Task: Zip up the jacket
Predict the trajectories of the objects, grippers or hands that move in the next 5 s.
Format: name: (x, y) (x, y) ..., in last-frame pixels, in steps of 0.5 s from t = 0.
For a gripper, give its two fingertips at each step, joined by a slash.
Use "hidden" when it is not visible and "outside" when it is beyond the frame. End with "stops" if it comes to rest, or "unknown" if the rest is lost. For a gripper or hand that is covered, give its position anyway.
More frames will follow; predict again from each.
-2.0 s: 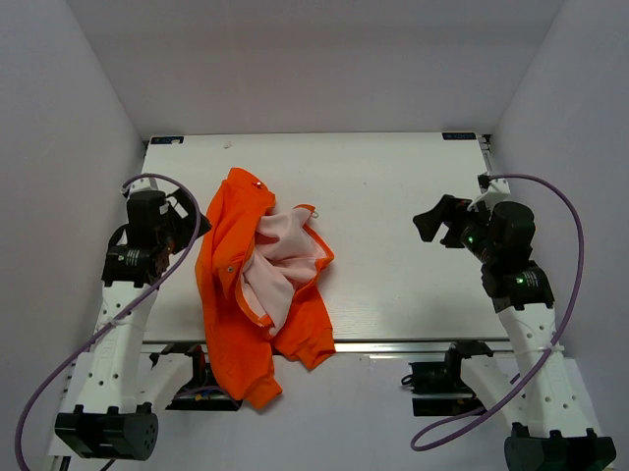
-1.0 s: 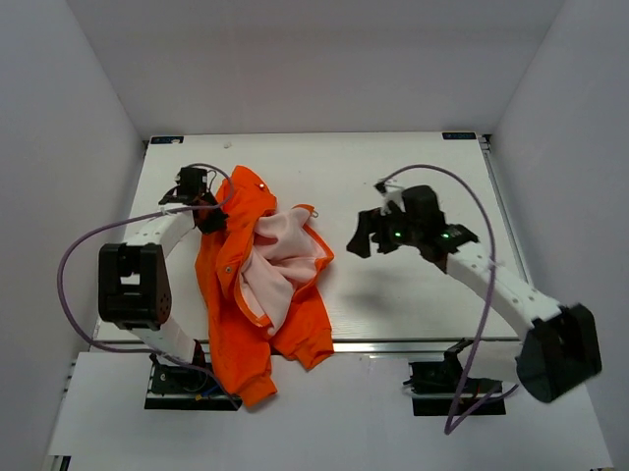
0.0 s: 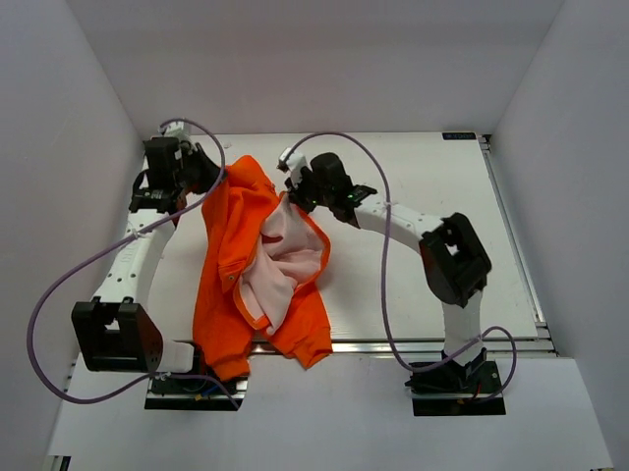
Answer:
orange jacket with pink lining: (259, 271) (308, 204) (347, 236) (335, 275) (335, 275) (335, 277) (335, 281) (335, 280) (334, 277) (334, 277) (337, 271)
robot's left gripper: (225, 173)/(225, 173) (237, 107)/(237, 107) (248, 153)/(248, 153) (236, 226)/(256, 212) (220, 202)/(249, 190) (241, 207)/(271, 201) (276, 200)/(303, 215) (292, 199)/(313, 219) (304, 158)/(323, 182) (320, 213)/(333, 234) (323, 231)/(323, 231)
robot's right gripper: (290, 197)/(290, 197) (419, 109)/(419, 109) (406, 209)/(413, 207) (376, 231)/(407, 219) (373, 240)/(376, 238) (352, 334)/(358, 330) (347, 279)/(372, 264) (394, 244)/(425, 246) (405, 253)/(431, 259) (400, 253)/(424, 261) (397, 259)/(401, 260)

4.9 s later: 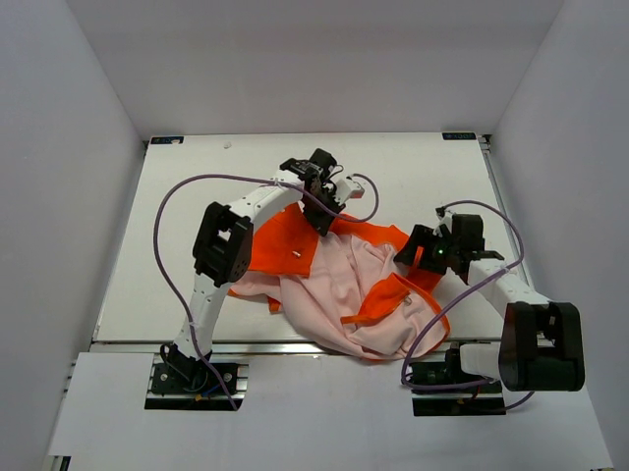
orange jacket with pink lining: (335, 278) (346, 250) (352, 180) (384, 162) (348, 225) (351, 232) (352, 235) (352, 235) (352, 233) (346, 228) (344, 228)
robot's left gripper: (324, 232)/(325, 234) (321, 205)/(322, 205) (318, 118)/(318, 119) (257, 56)/(257, 57) (284, 16)/(285, 16) (291, 128)/(294, 126) (266, 114)/(293, 104) (275, 223)/(300, 217) (288, 228)/(310, 219) (271, 207)/(290, 195) (267, 205)/(287, 194)
robot's right gripper: (395, 258)/(414, 264) (401, 231)/(401, 231) (442, 168)/(442, 168) (568, 137)/(568, 137) (518, 75)/(518, 75) (391, 125)/(391, 125) (394, 142)/(423, 144) (485, 214)/(508, 234) (479, 223)/(498, 245) (459, 226)/(478, 248) (463, 234)/(480, 258)

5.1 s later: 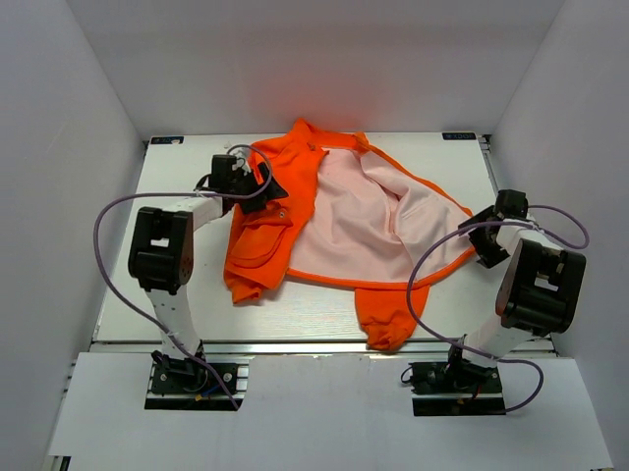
orange jacket with pink lining: (344, 228) (344, 228) (334, 228) (327, 235) (324, 237) (327, 232) (331, 211) (333, 214) stops
robot's left gripper: (265, 204)/(286, 194) (251, 188)/(273, 180) (241, 206)/(264, 197) (224, 240)/(249, 226) (241, 247)/(264, 235) (271, 264)/(294, 256) (287, 258)/(310, 251) (279, 271)/(302, 271) (258, 278)/(283, 273) (254, 280)/(279, 276) (253, 279)/(278, 276)
robot's right gripper: (463, 236)/(479, 260) (474, 243)/(474, 243) (443, 198)/(443, 198) (309, 302)/(310, 301) (326, 317)/(348, 298) (366, 308)/(376, 307) (386, 254)/(395, 256) (360, 258)/(386, 250) (304, 302)/(333, 293) (301, 290)/(331, 291) (314, 291)/(339, 292)

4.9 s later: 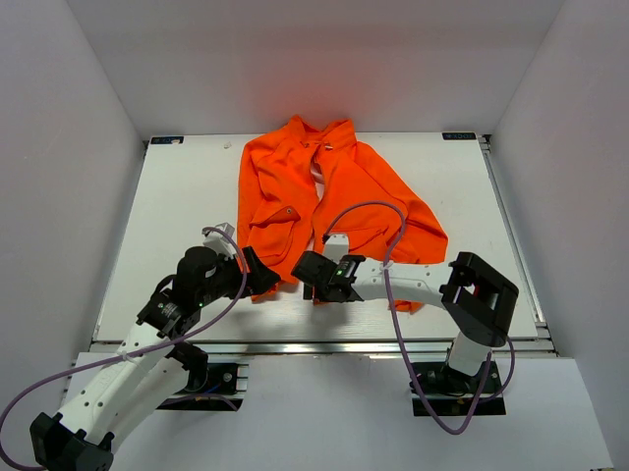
robot's left gripper: (253, 279)/(278, 276) (253, 280)/(278, 276) (252, 279)/(277, 275) (257, 280)/(282, 277) (290, 265)/(309, 267) (317, 257)/(324, 258) (328, 252)/(328, 252) (335, 252)/(335, 252) stops
robot's right gripper: (313, 291)/(339, 292) (316, 291)/(340, 290) (315, 290)/(337, 290) (332, 291)/(332, 291) (328, 272)/(328, 272) (327, 269)/(327, 269) (329, 269)/(329, 269) (328, 276)/(334, 272) (330, 268)/(339, 261) (330, 272)/(333, 268) (330, 271)/(330, 271)

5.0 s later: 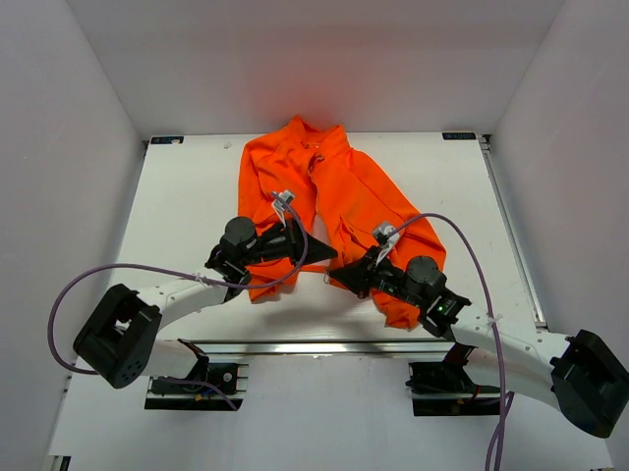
robot's left gripper: (337, 252)/(337, 252) (311, 246)/(328, 251) (283, 272)/(307, 272) (273, 269)/(296, 271) (284, 277)/(284, 277) (293, 256)/(293, 256) (305, 287)/(306, 287) (302, 295)/(320, 296) (306, 297)/(314, 297) stops
robot's right gripper: (330, 271)/(330, 271) (339, 274)/(339, 274) (342, 289)/(342, 289) (342, 291)/(342, 291) (343, 291)/(343, 291) (345, 290)/(345, 290) (348, 287)/(348, 287) (350, 290)/(350, 290) (352, 288)/(352, 288) (355, 289)/(355, 289) (357, 289)/(357, 289)

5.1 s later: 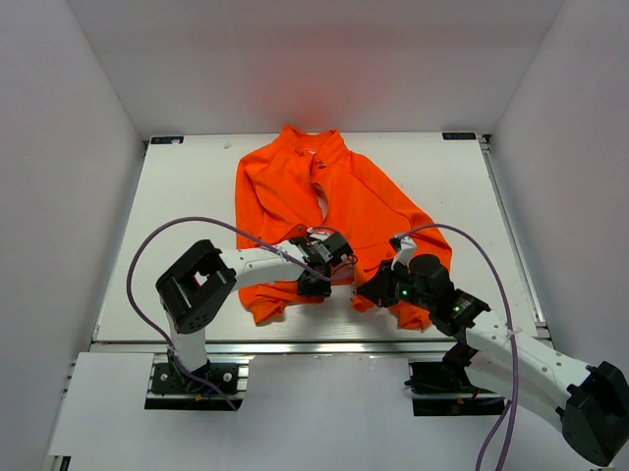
robot's left gripper: (307, 296)/(319, 297) (310, 295)/(314, 295) (312, 275)/(313, 275) (310, 258)/(310, 258) (311, 260)/(311, 260) (309, 255)/(309, 255) stops
robot's right gripper: (358, 289)/(358, 289) (361, 288)/(361, 288) (350, 286)/(350, 286) (333, 276)/(333, 276) (326, 270)/(326, 270) (326, 272)/(326, 272) (324, 270)/(324, 270) (323, 269)/(323, 269) stops

